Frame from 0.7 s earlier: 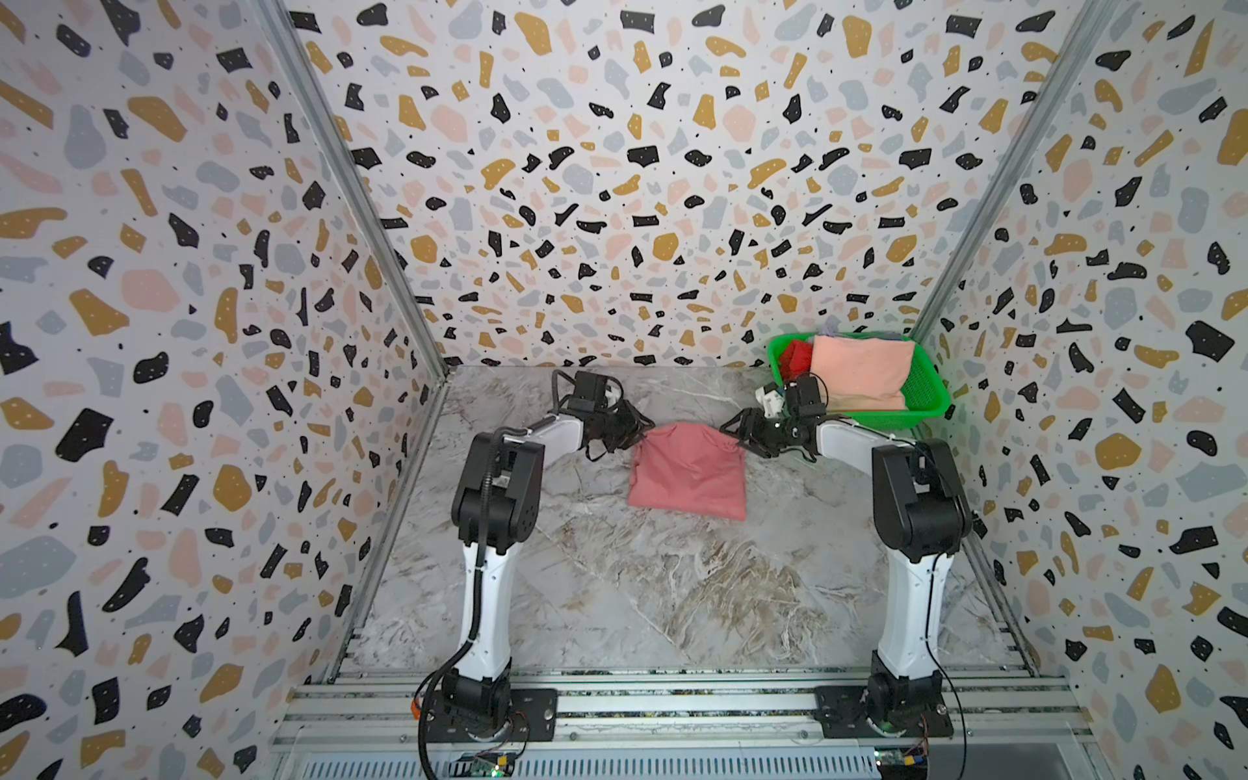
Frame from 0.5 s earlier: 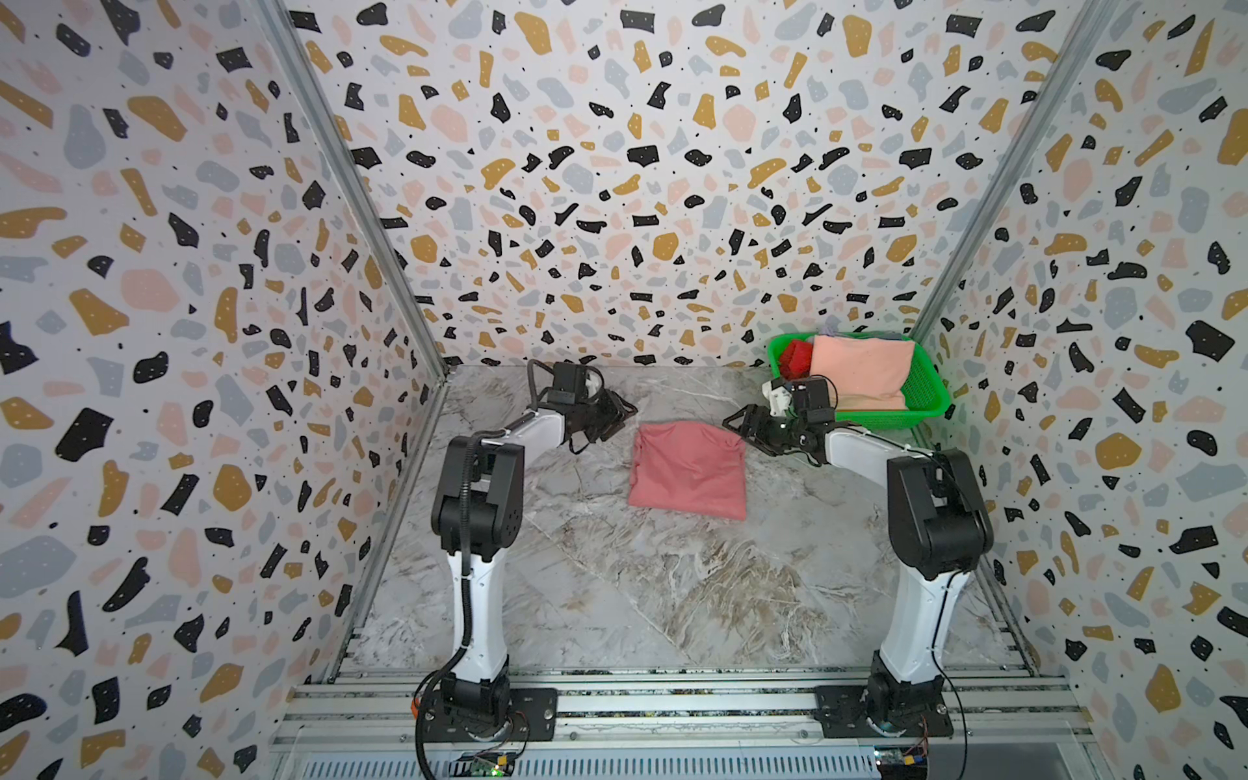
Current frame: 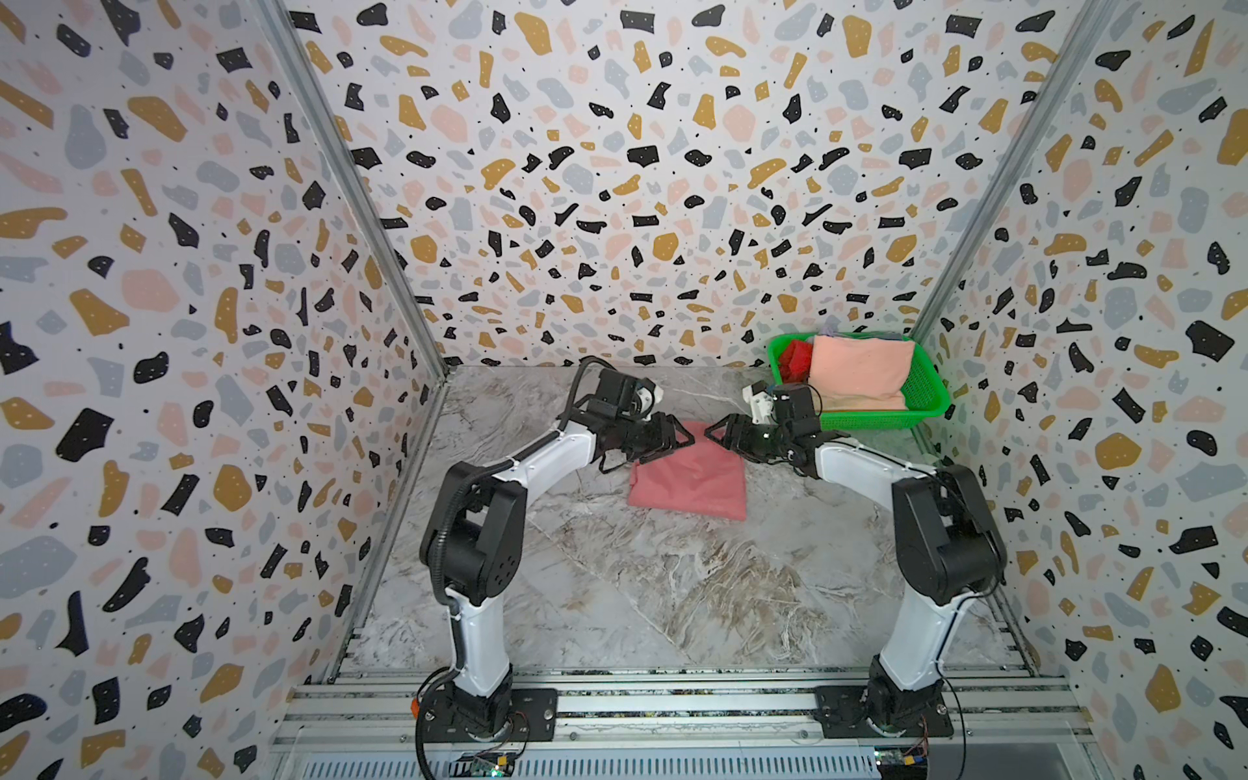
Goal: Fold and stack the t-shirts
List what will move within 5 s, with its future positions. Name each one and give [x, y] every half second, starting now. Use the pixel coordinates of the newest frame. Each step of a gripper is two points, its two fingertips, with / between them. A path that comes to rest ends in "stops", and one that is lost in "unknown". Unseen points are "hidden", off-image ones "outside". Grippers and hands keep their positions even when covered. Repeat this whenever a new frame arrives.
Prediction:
folded pink t-shirt: [688, 470] [688, 470] [687, 471] [683, 471] [681, 469] [681, 468] [656, 465] [546, 493] [452, 534] [427, 557] [432, 572]
left gripper: [694, 439]/[675, 450] [678, 473]/[658, 485] [678, 454]/[659, 466] [680, 418]/[662, 432] [670, 417]/[656, 431] [683, 440]/[672, 447] [677, 472]/[661, 475] [562, 501]/[551, 512] [484, 552]/[476, 564] [469, 579]/[461, 592] [470, 593]/[462, 607]
right gripper: [706, 431]/[723, 447] [703, 430]/[720, 444] [702, 435]/[718, 450] [699, 477]/[714, 492] [716, 481]/[728, 499] [766, 446]/[774, 475] [816, 440]/[821, 477] [820, 443]/[825, 481] [824, 440]/[828, 481] [817, 435]/[823, 475] [808, 430]/[812, 467]

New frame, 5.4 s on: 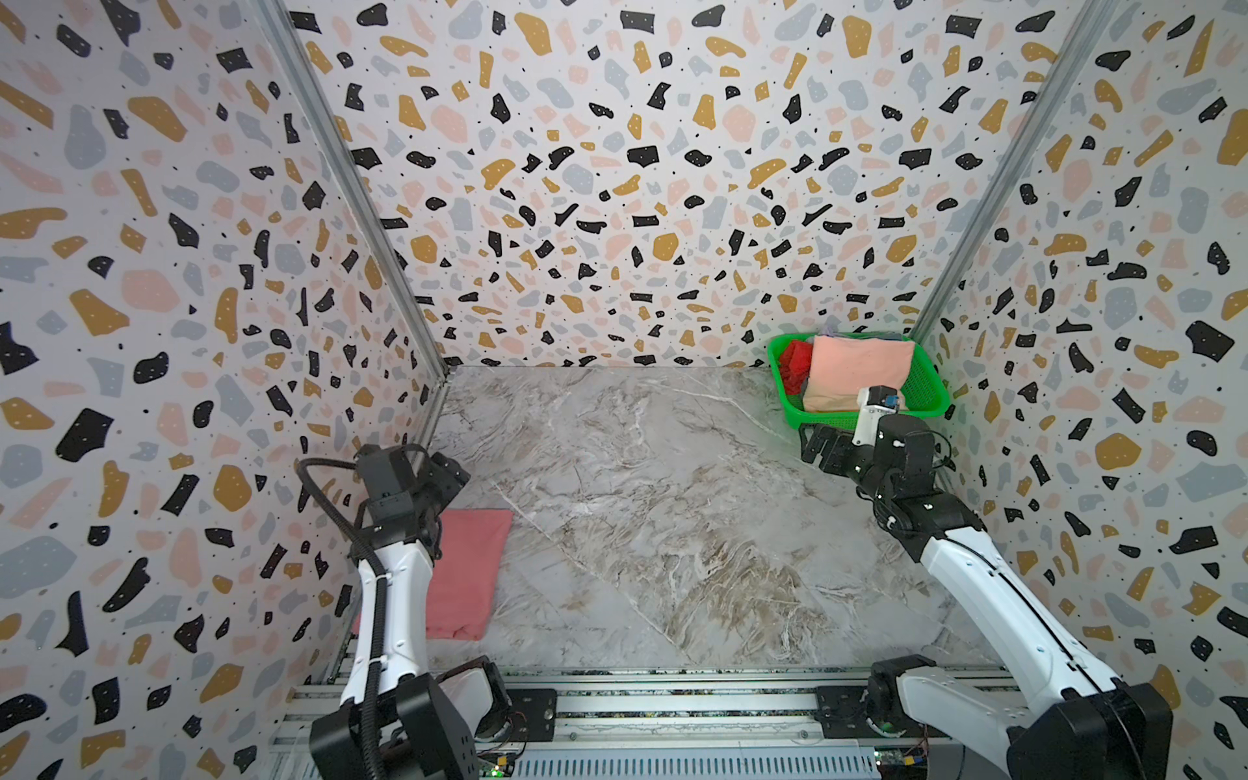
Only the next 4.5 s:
left gripper: [468, 476]/[439, 454] [493, 473]/[463, 462] [519, 470]/[487, 470] [507, 480]/[479, 480] stops
right gripper: [801, 425]/[803, 460] [845, 439]/[837, 470] [889, 452]/[870, 480] [868, 484]/[853, 513] [846, 485]/[834, 518] [826, 480]/[819, 517] [816, 473]/[812, 512] stops

